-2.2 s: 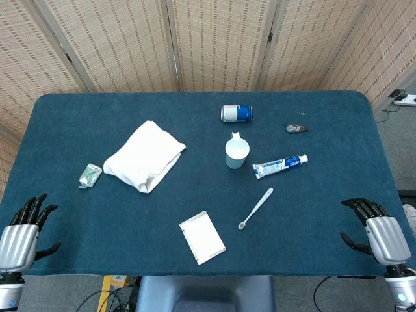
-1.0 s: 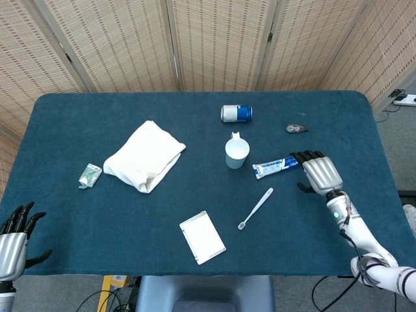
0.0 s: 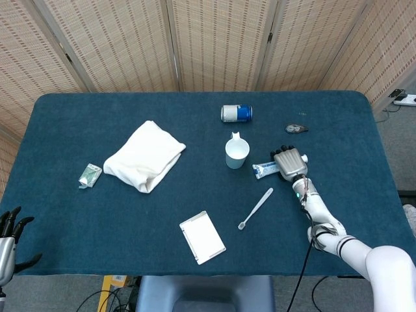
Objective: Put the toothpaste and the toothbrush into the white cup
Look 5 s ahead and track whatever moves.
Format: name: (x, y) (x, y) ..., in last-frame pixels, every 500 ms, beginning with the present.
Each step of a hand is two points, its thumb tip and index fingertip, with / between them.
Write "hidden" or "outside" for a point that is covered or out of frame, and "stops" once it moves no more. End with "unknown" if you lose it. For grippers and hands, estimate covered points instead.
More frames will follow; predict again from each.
blue and white toothpaste tube: (279, 166) (279, 167) (273, 158) (258, 144) (237, 131) (230, 131) (231, 136) (233, 140) (234, 143) stops
left robot hand: (42, 254)/(34, 218) (44, 254)/(36, 218) (47, 253)/(40, 217) (47, 253)/(41, 216) (44, 255)/(38, 219) (43, 257)/(36, 221) (45, 258)/(38, 222) (46, 258)/(40, 222) (47, 258)/(42, 222) (47, 256)/(43, 220) (52, 254)/(48, 218)
right robot hand: (280, 172)/(271, 154) (278, 172)/(271, 157) (271, 164)/(268, 148) (255, 150)/(257, 135) (235, 136)/(241, 123) (229, 135)/(234, 122) (229, 139)/(234, 126) (231, 142)/(235, 128) (230, 146)/(235, 123) (241, 145)/(245, 117) (272, 162)/(271, 145)

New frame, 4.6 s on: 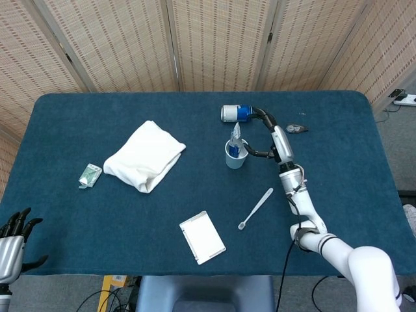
white toothbrush: (256, 208) (256, 208) (256, 208) (256, 208) (256, 208) (256, 208) (257, 210) (259, 197) (264, 173) (261, 145) (249, 137)
right robot hand: (244, 144)/(248, 116) (280, 167)/(276, 153) (272, 199)/(265, 189) (260, 209)/(251, 199) (254, 210)/(246, 201) (254, 210)/(246, 203) (255, 210)/(247, 203) (258, 198)/(254, 192) (262, 175)/(262, 168) (259, 147)/(262, 140) (247, 139)/(250, 132)

